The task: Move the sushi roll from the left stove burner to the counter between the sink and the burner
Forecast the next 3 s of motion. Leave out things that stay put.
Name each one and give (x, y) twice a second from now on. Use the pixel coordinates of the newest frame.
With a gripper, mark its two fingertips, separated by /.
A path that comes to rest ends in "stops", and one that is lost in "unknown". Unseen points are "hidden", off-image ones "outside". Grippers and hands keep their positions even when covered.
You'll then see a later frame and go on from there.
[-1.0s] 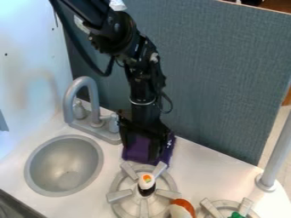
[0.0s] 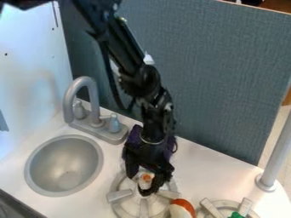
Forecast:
sushi roll: (146, 185) (138, 182) (112, 179) (84, 188) (84, 193) (90, 197) (90, 197)
black robot gripper: (131, 177)/(154, 191) (123, 182)/(143, 193) (99, 180)/(115, 189) (71, 190)/(87, 199) (71, 195)/(86, 203) (88, 180)/(110, 194) (128, 184)/(151, 204)

